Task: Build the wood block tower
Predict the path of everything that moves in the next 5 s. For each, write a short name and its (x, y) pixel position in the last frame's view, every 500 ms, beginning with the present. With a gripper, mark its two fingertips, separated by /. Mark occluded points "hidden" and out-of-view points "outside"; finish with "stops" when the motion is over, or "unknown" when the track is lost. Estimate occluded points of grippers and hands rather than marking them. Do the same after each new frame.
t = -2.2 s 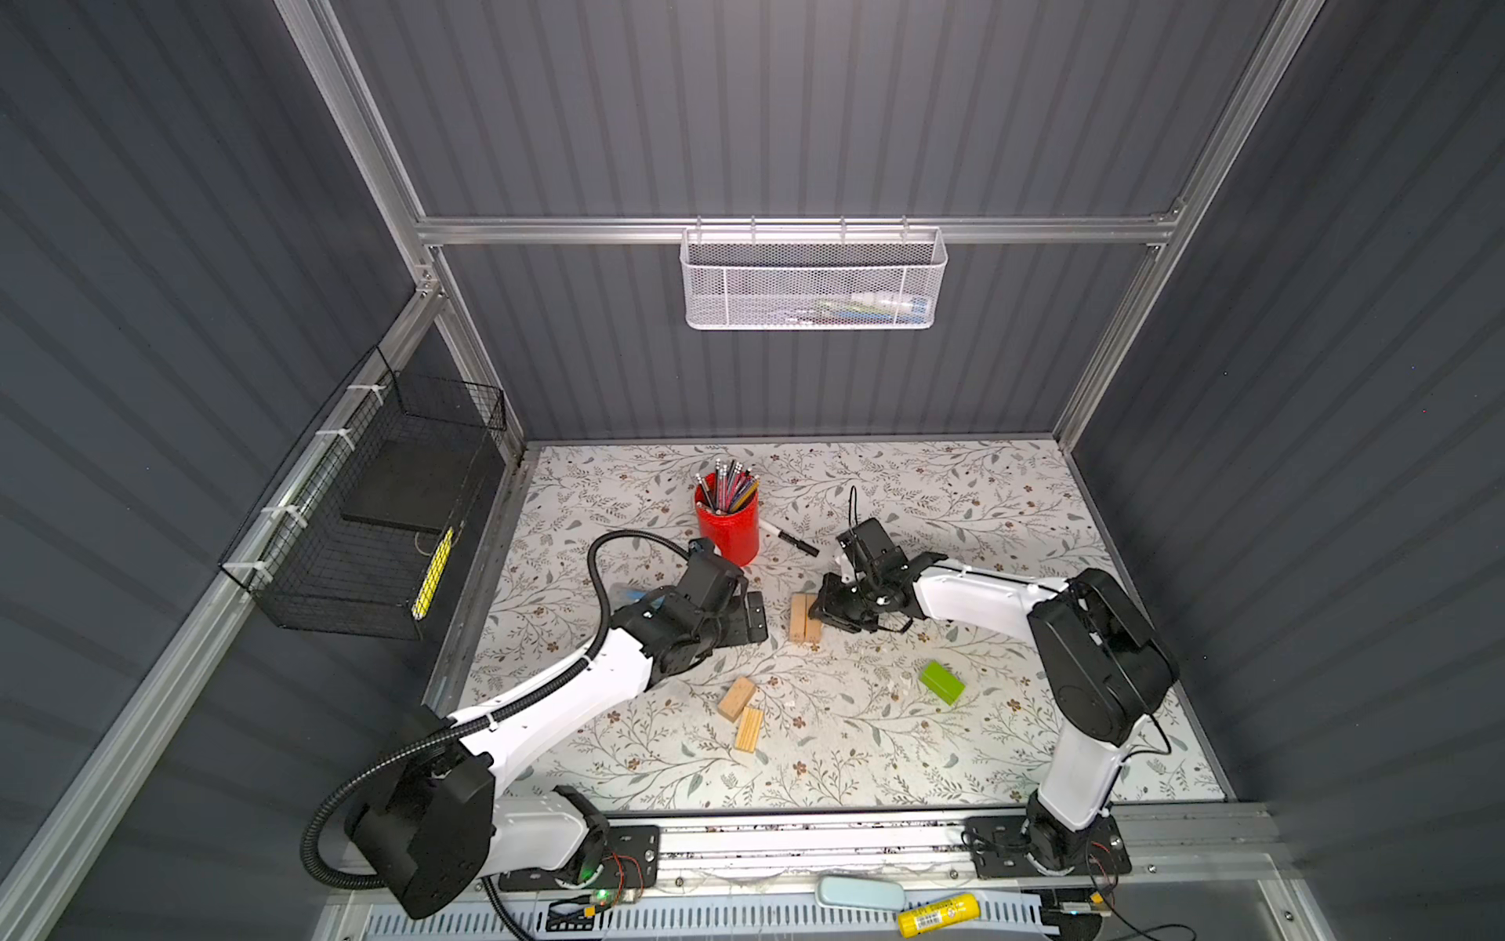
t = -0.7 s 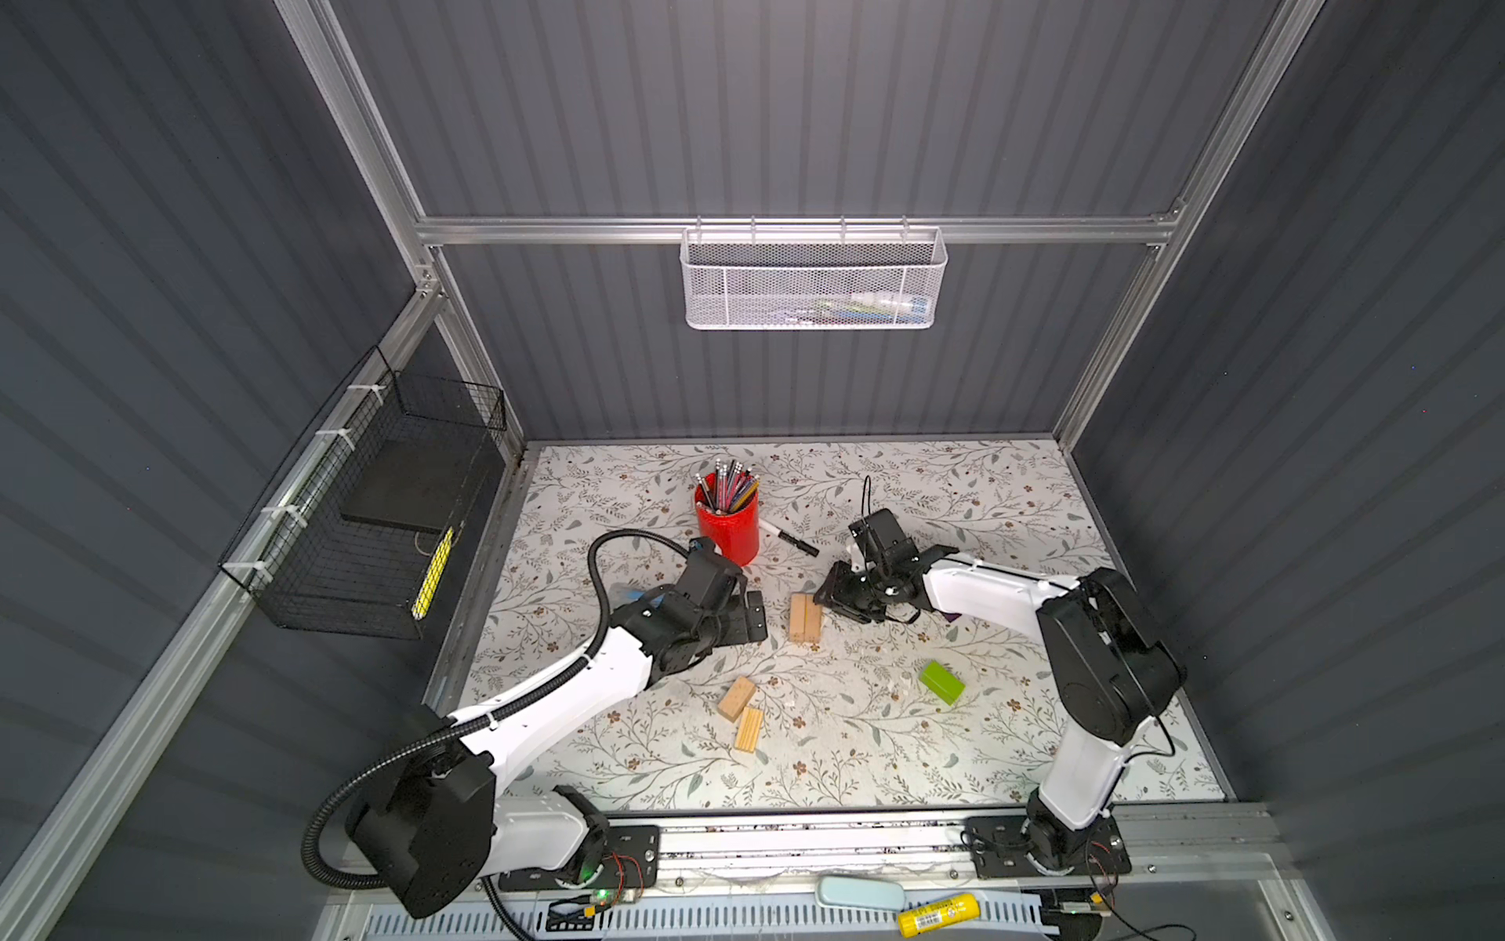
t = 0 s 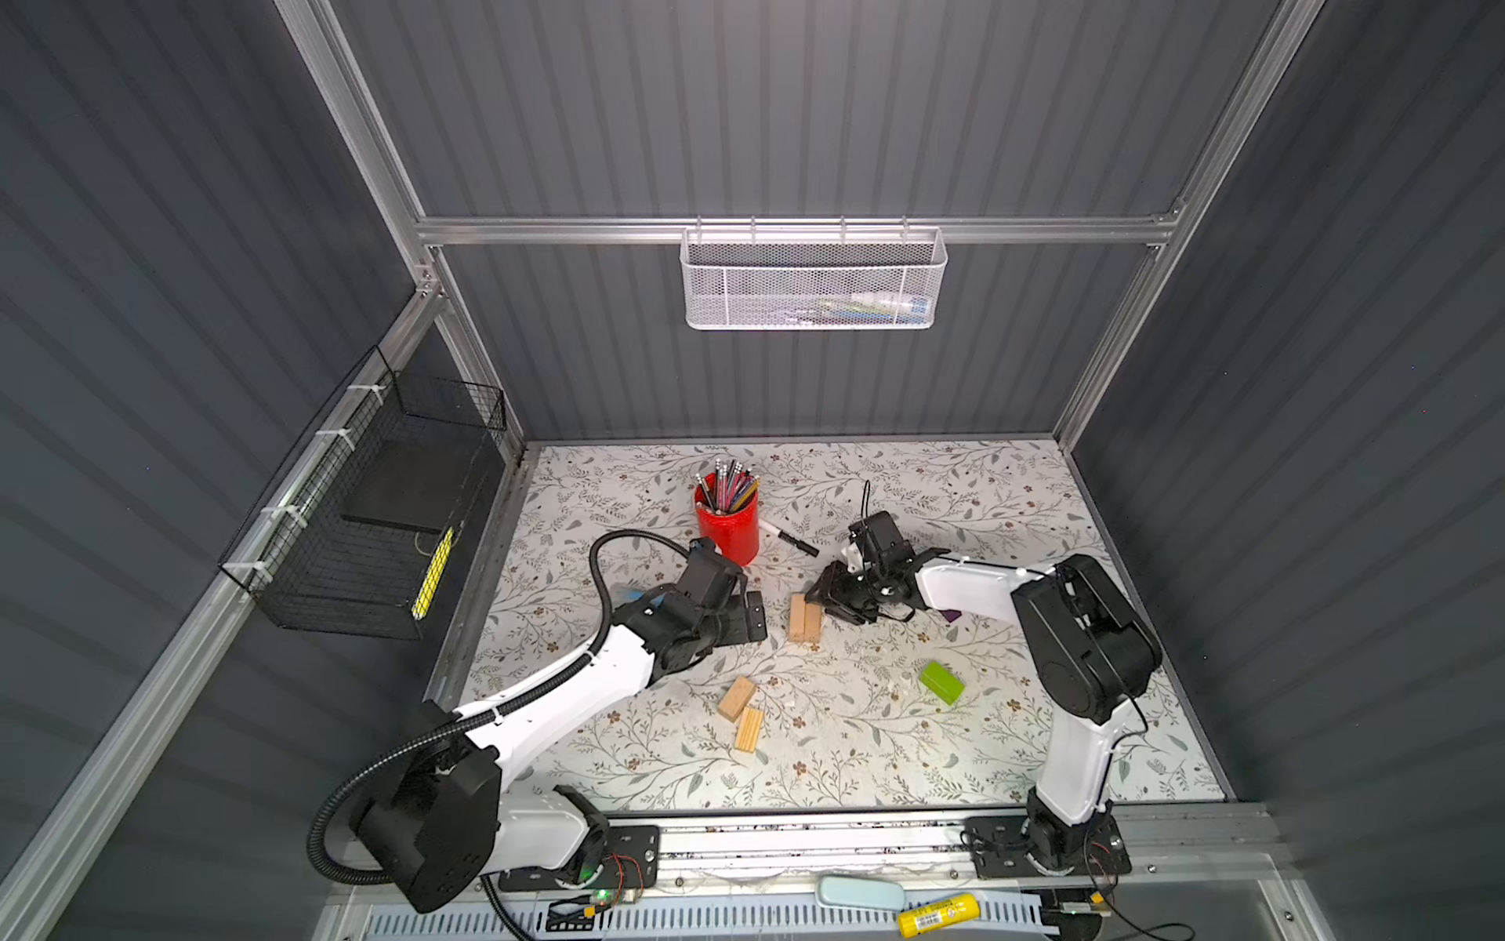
green block: (941, 680) (941, 680) (941, 680) (941, 680) (941, 680) (940, 682) (938, 684) (931, 687) (930, 687) (895, 653) (838, 617)
robot's right gripper: (804, 598)/(823, 610) (799, 596)/(817, 608) (803, 598)/(821, 611) (803, 608)/(825, 623) (830, 599)/(871, 615) (894, 635)/(949, 652) (894, 670)/(950, 684) (899, 688)/(945, 694) (914, 681)/(940, 686) (898, 651)/(917, 653) (815, 608)/(833, 608)

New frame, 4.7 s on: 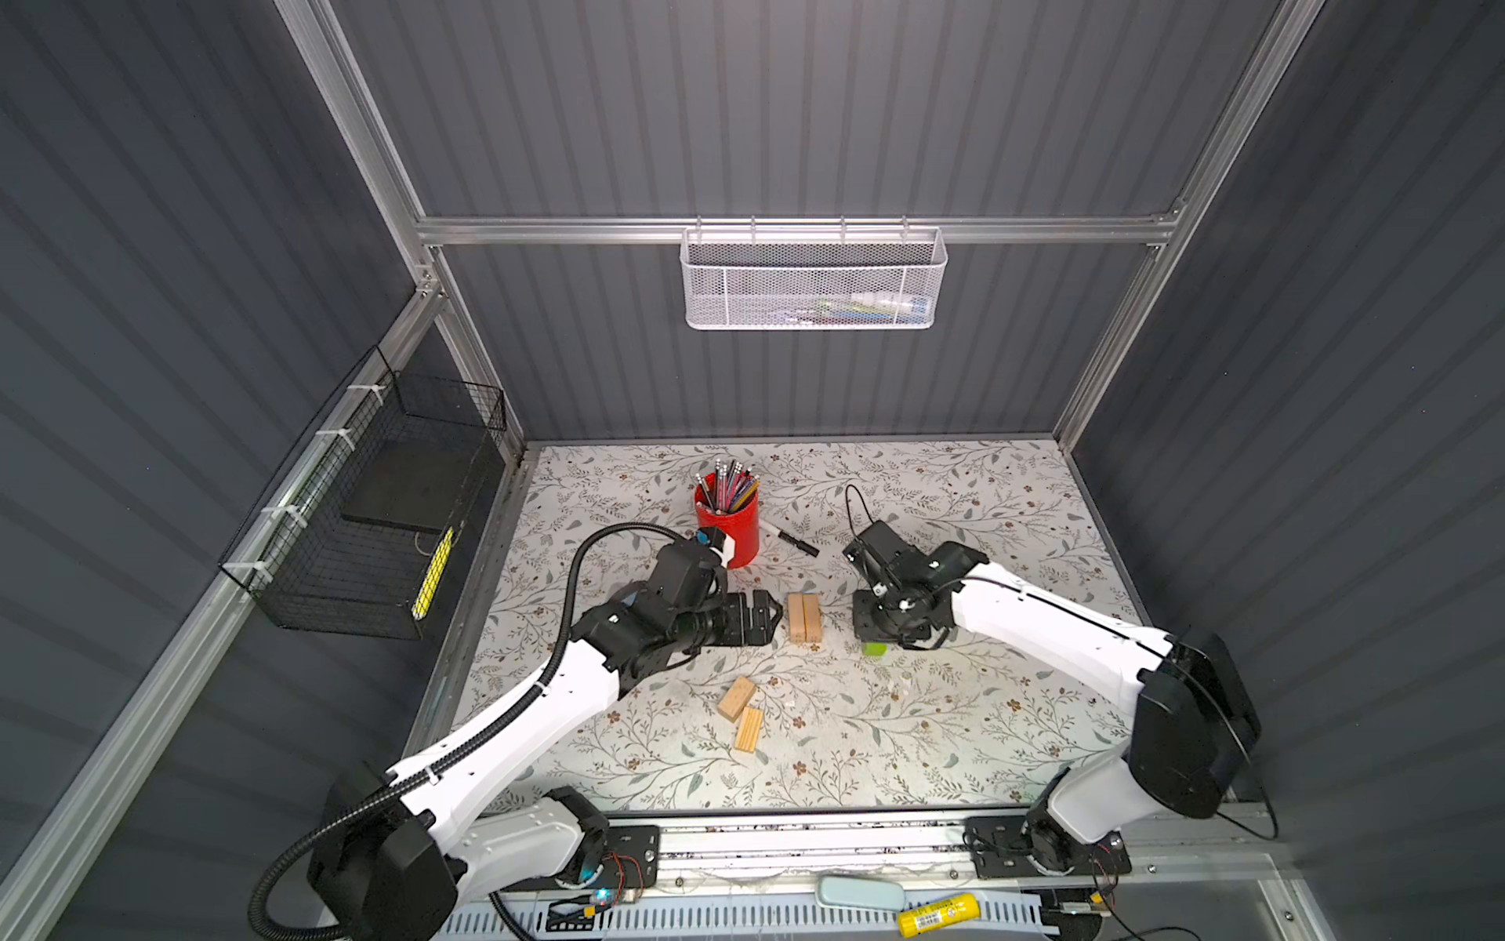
green block: (875, 633) (814, 607) stops
robot's left gripper: (724, 612)/(780, 611) (695, 625)/(754, 622) (686, 626)/(745, 621) (683, 627)/(743, 621) (683, 628)/(743, 622) (683, 629)/(743, 623) (681, 635)/(741, 629) (703, 665)/(763, 669) (716, 690)/(764, 699) (710, 697)/(744, 701) (715, 698)/(737, 698)
robot's right gripper: (863, 629)/(881, 630) (800, 604)/(818, 604) (794, 605)/(812, 605) (792, 603)/(809, 603) (794, 606)/(811, 606) (789, 606)/(815, 606) (795, 592)/(834, 594) (822, 631)/(875, 631) (822, 657)/(869, 657) stops

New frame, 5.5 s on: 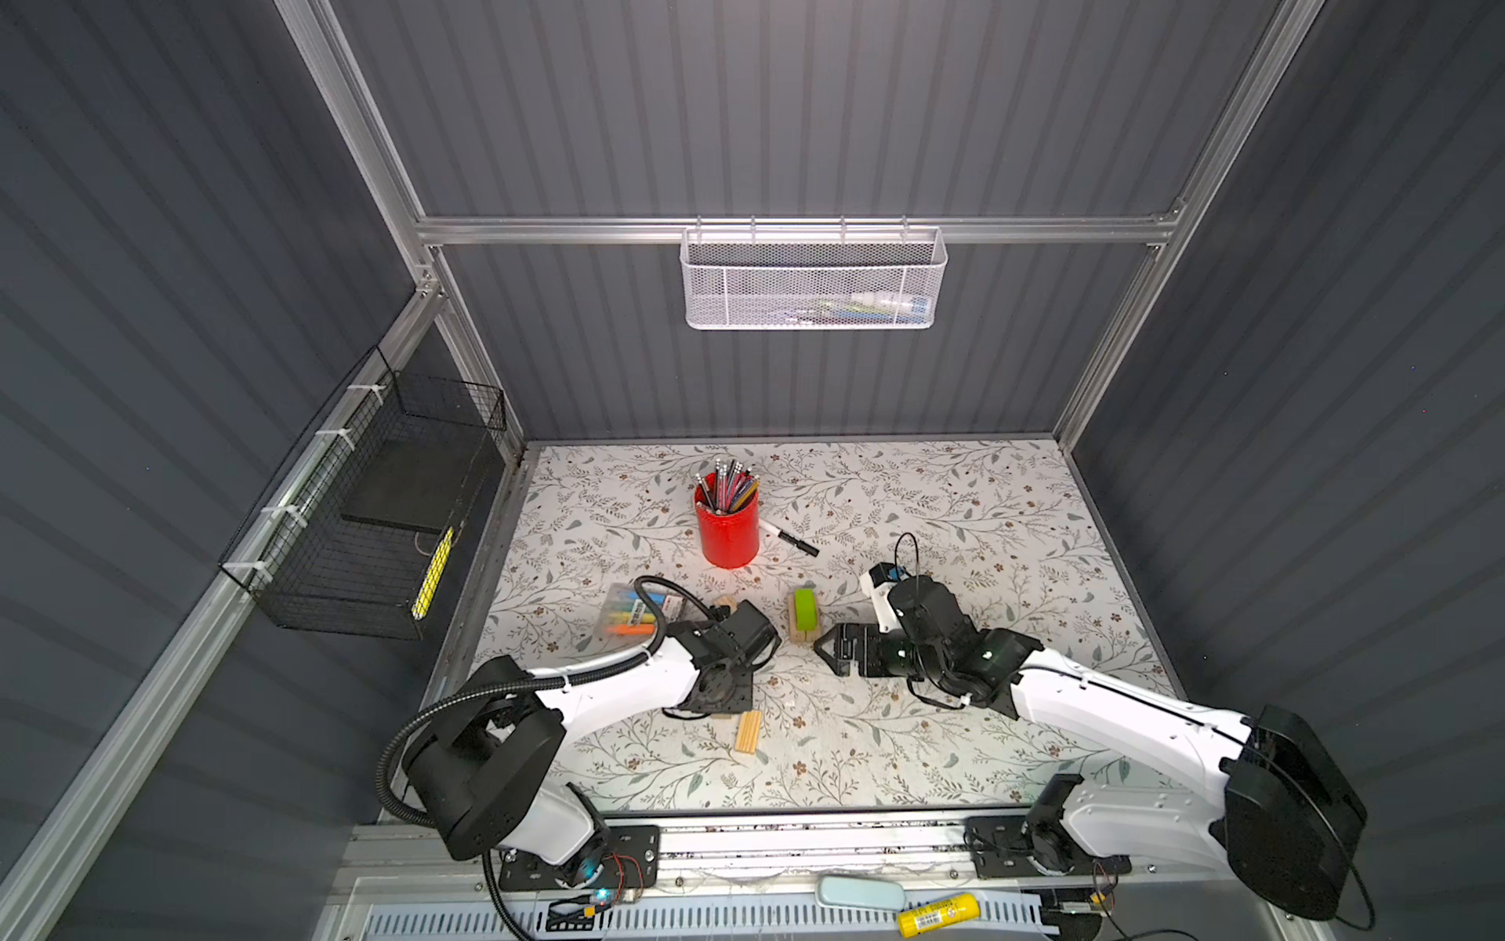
robot's left gripper: (715, 697)/(734, 697) (750, 646)/(769, 644) (793, 600)/(812, 597) (799, 593)/(817, 591) stops
robot's right gripper: (816, 647)/(862, 648) (839, 624)/(887, 629) (865, 613)/(914, 625) (873, 612)/(920, 628) stops

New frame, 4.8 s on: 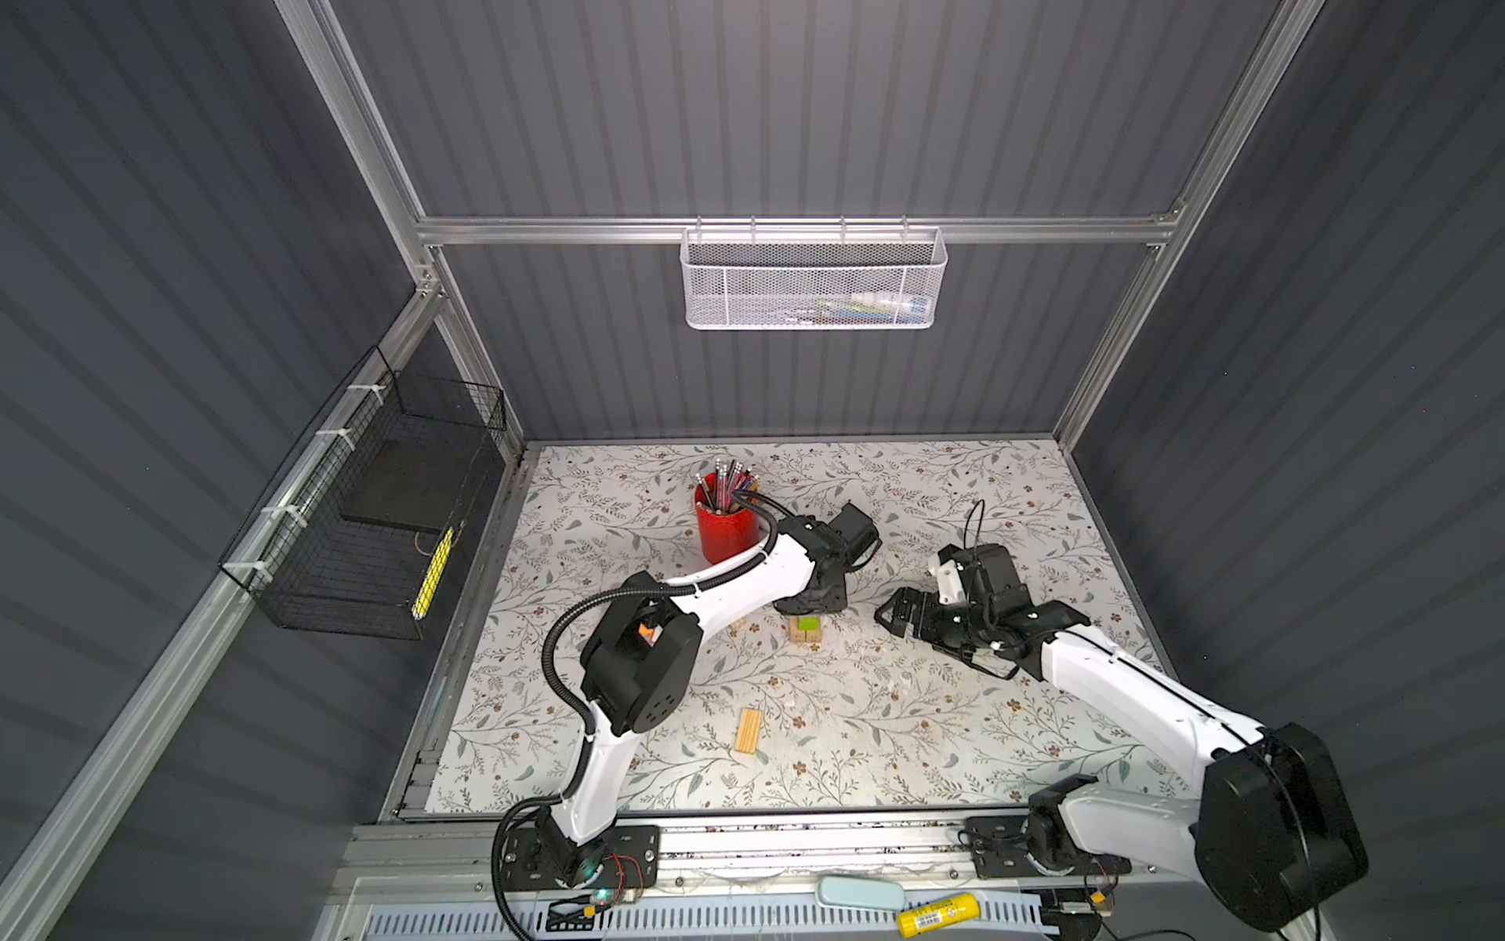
robot's left gripper: (795, 604)/(824, 602) (776, 579)/(821, 578) (703, 618)/(755, 612) (713, 625)/(756, 613) (715, 628)/(747, 617) (718, 619)/(743, 610) (723, 615)/(741, 609) (725, 615)/(740, 610) (731, 620)/(748, 617) (780, 605)/(798, 603) (799, 596)/(817, 595)
robot's right gripper: (876, 616)/(921, 634) (878, 615)/(924, 632) (840, 649)/(890, 653) (832, 641)/(881, 646) (836, 634)/(885, 641) (838, 633)/(886, 639) (839, 632)/(888, 638) (841, 630)/(890, 637) (860, 619)/(909, 629) (880, 612)/(927, 627) (883, 615)/(930, 632)

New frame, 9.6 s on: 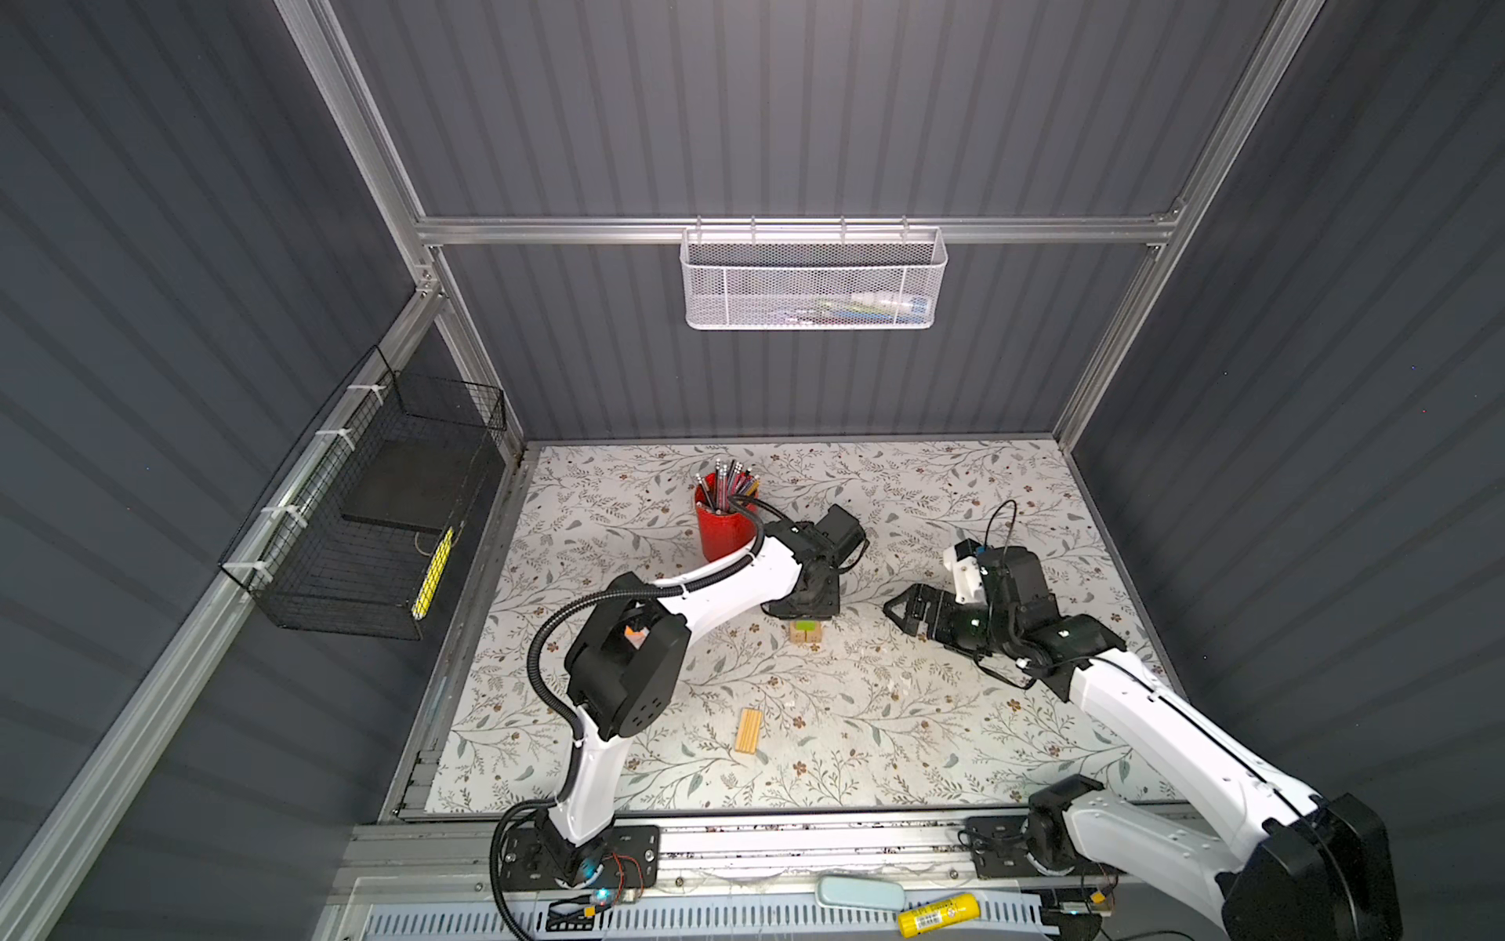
plain wood block: (748, 729) (748, 729) (748, 729) (748, 729) (748, 729) (748, 729) (748, 729) hidden (757, 729) hidden (807, 579)
robot's left gripper: (797, 610)/(818, 610) (795, 610)/(819, 610) (780, 592)/(825, 590) (687, 594)/(746, 587) (620, 632)/(688, 619) (591, 662)/(660, 639) (584, 667)/(654, 642) (586, 668)/(656, 644) (588, 666)/(658, 642) (608, 643)/(677, 624) (632, 629)/(698, 613)
robot's right gripper: (885, 608)/(929, 627) (884, 609)/(926, 628) (883, 613)/(927, 632) (821, 645)/(877, 645) (731, 695)/(790, 682) (724, 725)/(774, 712) (744, 743)/(784, 730) (741, 740)/(769, 729) (744, 729)/(762, 721) (770, 646)/(789, 643) (808, 577)/(828, 578)

